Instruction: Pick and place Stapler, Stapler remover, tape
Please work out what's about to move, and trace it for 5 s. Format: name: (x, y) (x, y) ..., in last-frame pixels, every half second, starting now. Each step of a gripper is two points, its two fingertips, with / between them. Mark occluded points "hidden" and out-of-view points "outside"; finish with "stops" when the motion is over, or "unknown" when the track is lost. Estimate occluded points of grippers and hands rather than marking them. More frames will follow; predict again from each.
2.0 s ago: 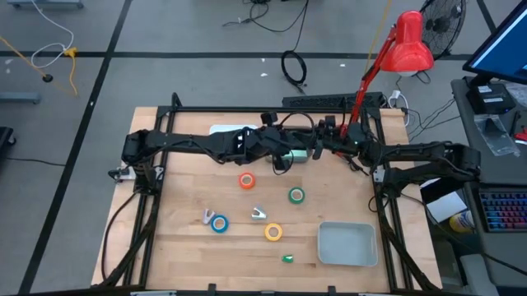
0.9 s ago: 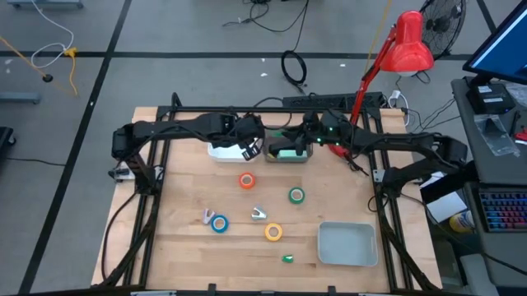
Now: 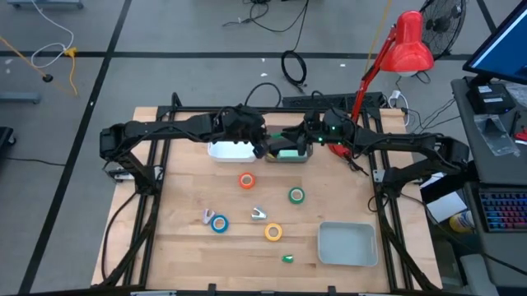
robot's left gripper: (266, 131)/(270, 136) (267, 130)/(271, 135) (268, 134)/(271, 139) (273, 133)/(277, 138) (279, 131)/(283, 136) (280, 131)/(283, 136) (261, 145)/(266, 149) (247, 134)/(252, 138) (248, 126)/(252, 131) (230, 128)/(234, 131) (225, 133)/(228, 137)
robot's right gripper: (282, 133)/(283, 131) (281, 130)/(282, 129) (281, 129)/(282, 127) (281, 126)/(282, 124) (280, 126)/(281, 124) (280, 127)/(281, 126) (283, 132)/(285, 130) (278, 141)/(279, 139) (271, 136)/(272, 134) stops

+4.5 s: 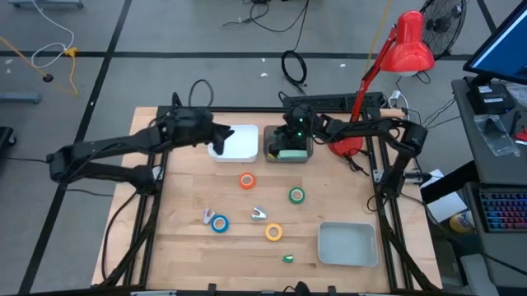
robot's left gripper: (230, 128)/(234, 131) (225, 133)/(228, 137) (224, 134)/(228, 138) (224, 134)/(228, 138) (224, 134)/(228, 138) (226, 139)/(229, 143) (238, 156)/(239, 160) (269, 194)/(271, 201) (287, 229)/(288, 237) (286, 245)/(287, 252) (289, 249)/(291, 262)
robot's right gripper: (274, 132)/(276, 130) (272, 134)/(274, 132) (271, 136)/(273, 133) (271, 137)/(274, 134) (270, 138)/(274, 133) (288, 147)/(289, 144) (314, 170)/(314, 170) (319, 172)/(319, 172) stops

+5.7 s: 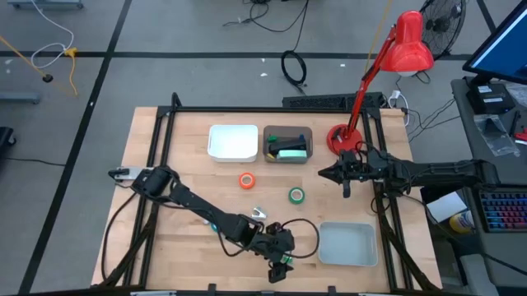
robot's left gripper: (290, 250)/(292, 270) (286, 246)/(290, 266) (284, 248)/(287, 267) (285, 250)/(287, 269) (284, 249)/(286, 260) (287, 258)/(287, 261) (293, 236)/(294, 239) (292, 169)/(293, 171) (277, 139)/(278, 141) stops

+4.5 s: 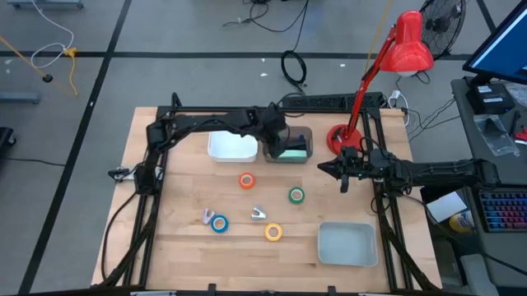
robot's left gripper: (276, 139)/(278, 141) (276, 138)/(278, 141) (277, 140)/(279, 142) (277, 137)/(281, 143) (274, 132)/(281, 142) (261, 152)/(269, 166) (235, 198)/(241, 213) (219, 189)/(225, 204) (219, 198)/(221, 213) (220, 203)/(219, 219) (223, 205)/(222, 220)

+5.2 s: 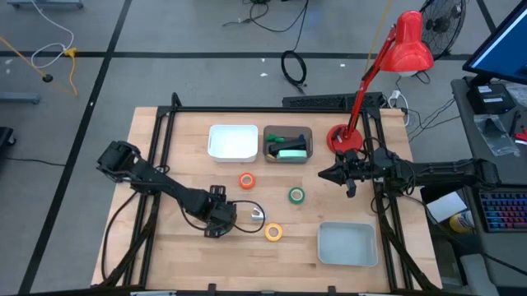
blue tape roll: hidden (222, 222) (244, 200) (271, 171) (292, 154) (297, 154) stops
robot's left gripper: (223, 205)/(221, 220) (221, 216)/(221, 218) (234, 204)/(235, 206) (271, 154)/(271, 156) (292, 145)/(293, 147) (295, 148)/(296, 149) (296, 148)/(297, 149) (296, 150)/(297, 151) (295, 146)/(296, 147) stops
robot's right gripper: (319, 174)/(319, 174) (318, 173)/(318, 173) (319, 171)/(319, 171) (323, 170)/(321, 167) (320, 168)/(314, 160) (306, 169)/(302, 159) (305, 170)/(301, 161) (305, 170)/(301, 161) (303, 168)/(299, 159) stops

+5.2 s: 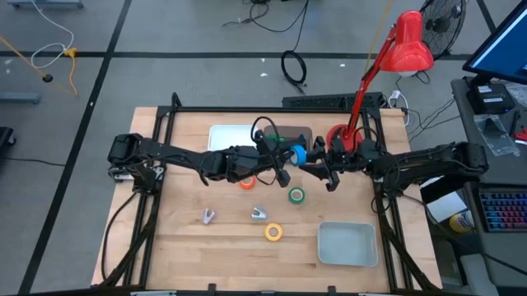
blue tape roll: (298, 155) (299, 159) (311, 178) (324, 197) (339, 215) (357, 231) hidden hidden hidden hidden hidden
robot's left gripper: (295, 145)/(296, 147) (295, 147)/(297, 150) (289, 142)/(294, 152) (266, 153)/(272, 163) (264, 155)/(269, 166) (263, 155)/(269, 166) (263, 154)/(269, 165) (256, 157)/(262, 167) (247, 156)/(252, 166) stops
robot's right gripper: (300, 167)/(297, 161) (299, 168)/(299, 166) (302, 169)/(301, 167) (321, 189)/(320, 187) (348, 235)/(347, 235) (360, 245)/(361, 244) (354, 242)/(356, 240) stops

